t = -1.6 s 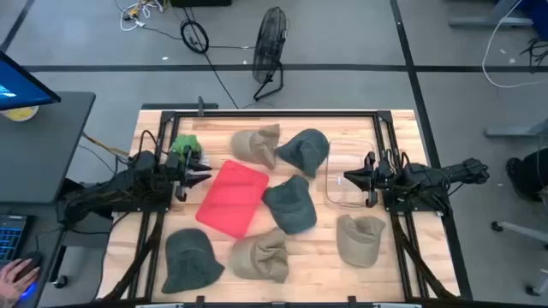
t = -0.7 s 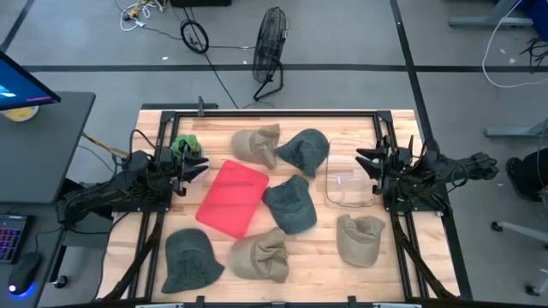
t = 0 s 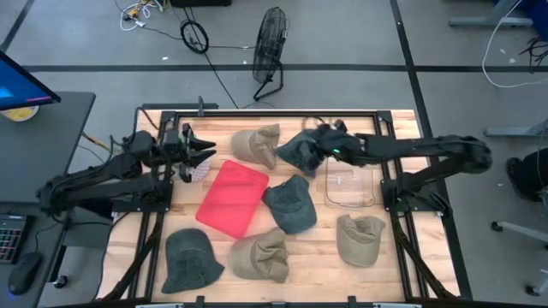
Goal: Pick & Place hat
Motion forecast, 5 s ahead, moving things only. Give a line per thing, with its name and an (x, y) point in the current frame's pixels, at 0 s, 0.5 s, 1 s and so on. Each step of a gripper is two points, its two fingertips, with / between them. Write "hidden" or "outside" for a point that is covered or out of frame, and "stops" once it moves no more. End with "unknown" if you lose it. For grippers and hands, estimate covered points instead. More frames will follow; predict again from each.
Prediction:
dark green cap: (305, 151) (304, 152) (302, 154) (300, 155) (319, 158) (347, 166) (343, 173) (344, 173) (345, 174) stops
robot's right gripper: (305, 141)/(310, 135) (304, 147)/(309, 142) (305, 147)/(307, 146) (301, 148)/(302, 148) (326, 159)/(326, 159) (357, 161)/(357, 161) (347, 167)/(347, 167) (344, 164)/(344, 156) (344, 165)/(344, 161) (345, 174)/(345, 174) (349, 167)/(349, 162)

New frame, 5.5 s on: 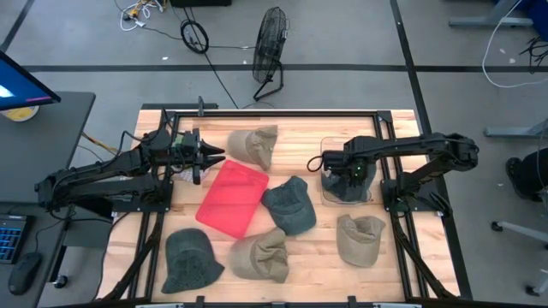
tan cap: (253, 146) (253, 146) (253, 146) (253, 146) (253, 146) (254, 147) (252, 151) (246, 164) (239, 183) (234, 199) (234, 198)
robot's left gripper: (225, 151)/(226, 157) (225, 151)/(226, 157) (233, 149)/(233, 155) (260, 132)/(262, 138) (255, 120)/(264, 127) (252, 131)/(261, 136) (261, 128)/(261, 129) (234, 170)/(234, 170) (237, 199)/(237, 199) (251, 202)/(250, 204) (249, 196)/(247, 204)
robot's right gripper: (356, 181)/(356, 181) (330, 169)/(330, 169) (308, 166)/(308, 161) (305, 170)/(305, 162) (308, 174)/(308, 166) (307, 173)/(307, 166) (307, 173)/(307, 166) (305, 173)/(305, 165) (303, 172)/(304, 165) (303, 172)/(303, 165) (298, 200)/(296, 191)

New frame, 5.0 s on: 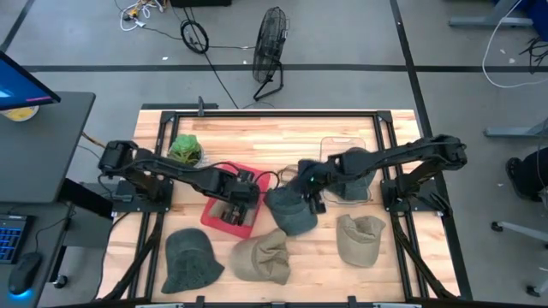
tan cap: (234, 198) (235, 198) (235, 198) (235, 198) (235, 198) (235, 198) (235, 198) (235, 198) (238, 197) (244, 196) (245, 196)
dark green cap: (291, 206) (290, 206) (293, 203) (330, 172) (350, 167) (349, 173) stops
tan cap: (261, 258) (261, 258) (261, 258) (261, 258) (261, 258) (261, 258) (261, 258) (261, 258) (263, 258) (266, 260) (265, 228)
robot's left gripper: (249, 196)/(247, 204) (244, 182)/(243, 188) (245, 183)/(244, 190) (245, 184)/(244, 190) (246, 184)/(244, 190) (247, 183)/(246, 190) (249, 209)/(248, 215) (259, 248)/(257, 254) (267, 252)/(264, 266) (268, 257)/(268, 258) (267, 234)/(267, 234)
robot's right gripper: (298, 200)/(296, 191) (292, 216)/(290, 208) (295, 209)/(295, 208) (332, 162)/(332, 162) (338, 181)/(338, 181) (337, 183)/(338, 176) (309, 202)/(308, 191) (300, 237)/(296, 226) (304, 247)/(300, 236) (305, 251)/(301, 239) (307, 252)/(303, 241)

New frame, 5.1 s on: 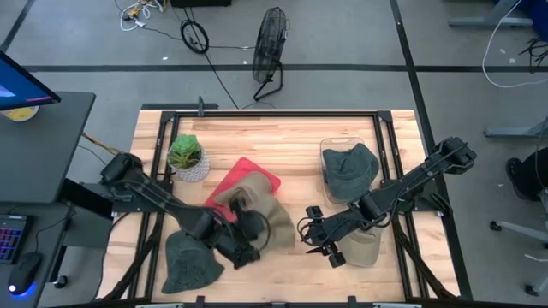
tan cap: (265, 222) (246, 195) (242, 200) (245, 207) (245, 207) (245, 207) (245, 207) (245, 207) (245, 207) (245, 207) hidden
tan cap: (360, 240) (360, 240) (360, 240) (360, 240) (360, 240) (359, 241) (352, 241) (320, 240) (305, 239) (304, 237) (286, 229)
robot's left gripper: (264, 224)/(264, 225) (244, 191)/(244, 191) (238, 198)/(240, 199) (246, 203)/(250, 210) (253, 206)/(256, 212) (254, 201)/(257, 207) (266, 220)/(267, 227) (296, 225)/(295, 234) (302, 228)/(300, 244) (299, 233)/(298, 238) (283, 235)/(283, 235)
robot's right gripper: (307, 253)/(303, 242) (307, 251)/(303, 240) (309, 250)/(304, 239) (335, 255)/(332, 243) (356, 239)/(358, 228) (357, 239)/(357, 236) (337, 247)/(337, 247) (316, 245)/(316, 245) (307, 238)/(307, 237) (305, 234)/(305, 232) (313, 242)/(311, 233)

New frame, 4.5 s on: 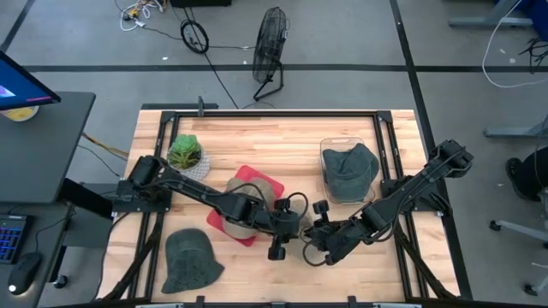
tan cap: (304, 237) (285, 228) (265, 220) (246, 211) (252, 213) stops
robot's left gripper: (298, 234)/(298, 237) (281, 234)/(281, 234) (237, 204)/(237, 204) (239, 213)/(239, 213) (240, 220)/(240, 220) (245, 214)/(243, 218) (250, 212)/(247, 222) (261, 201)/(263, 204) (258, 204)/(258, 204) (244, 208)/(244, 209) (211, 265)/(210, 268)
robot's right gripper: (306, 234)/(305, 232) (313, 243)/(312, 233) (314, 243)/(312, 232) (311, 241)/(310, 230) (310, 242)/(309, 231) (300, 237)/(299, 226) stops

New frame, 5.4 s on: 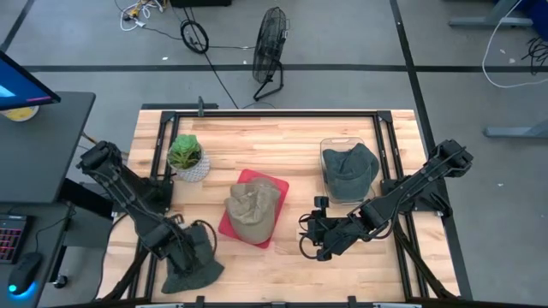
dark green cap: (191, 261) (191, 261) (191, 261) (193, 260) (211, 261) (235, 246) (253, 226) (271, 207) (278, 201) (277, 205) (275, 208)
robot's left gripper: (187, 248)/(189, 256) (181, 254)/(183, 261) (180, 252)/(186, 266) (181, 255)/(186, 265) (198, 257)/(199, 258) (223, 243)/(223, 243) (250, 215)/(250, 216) (275, 200)/(275, 201) (272, 199)/(272, 200) (272, 209)/(272, 210) (271, 212)/(271, 213)
robot's right gripper: (300, 233)/(300, 222) (300, 233)/(300, 222) (300, 233)/(299, 222) (298, 234)/(298, 223) (284, 240)/(284, 228) (266, 246)/(264, 233) (264, 245)/(262, 232) (273, 212)/(274, 201) (277, 207)/(279, 197) (275, 205)/(277, 196) (277, 202)/(277, 202)

